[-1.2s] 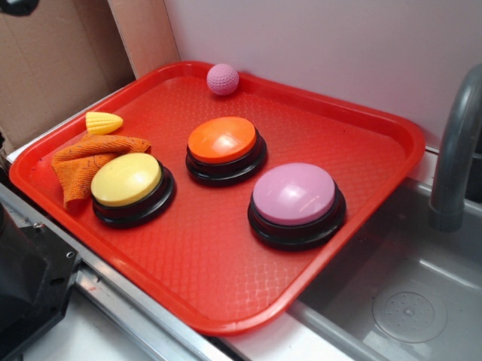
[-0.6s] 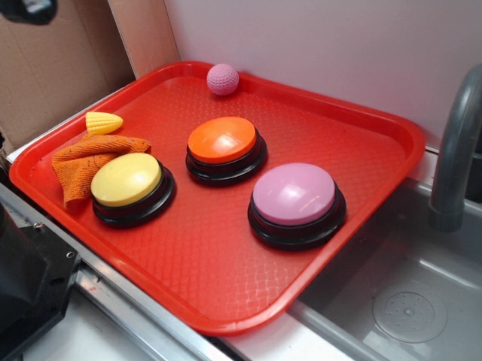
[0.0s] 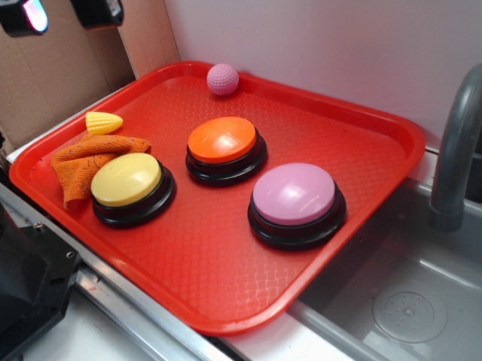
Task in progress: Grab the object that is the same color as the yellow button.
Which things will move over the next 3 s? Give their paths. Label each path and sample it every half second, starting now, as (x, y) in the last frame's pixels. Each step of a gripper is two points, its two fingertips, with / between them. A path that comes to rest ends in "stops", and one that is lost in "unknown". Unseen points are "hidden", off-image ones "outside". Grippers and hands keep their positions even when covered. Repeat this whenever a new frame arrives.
yellow toy corn: (103, 123) (103, 123) (103, 123) (103, 122) (103, 122) (102, 111) (107, 86)
robot's right gripper: (41, 28)/(100, 20) (68, 67)/(124, 50) (85, 96)/(120, 72) (87, 124)/(111, 99) (93, 132)/(115, 110) (93, 127)/(113, 110) (96, 93)/(129, 80)

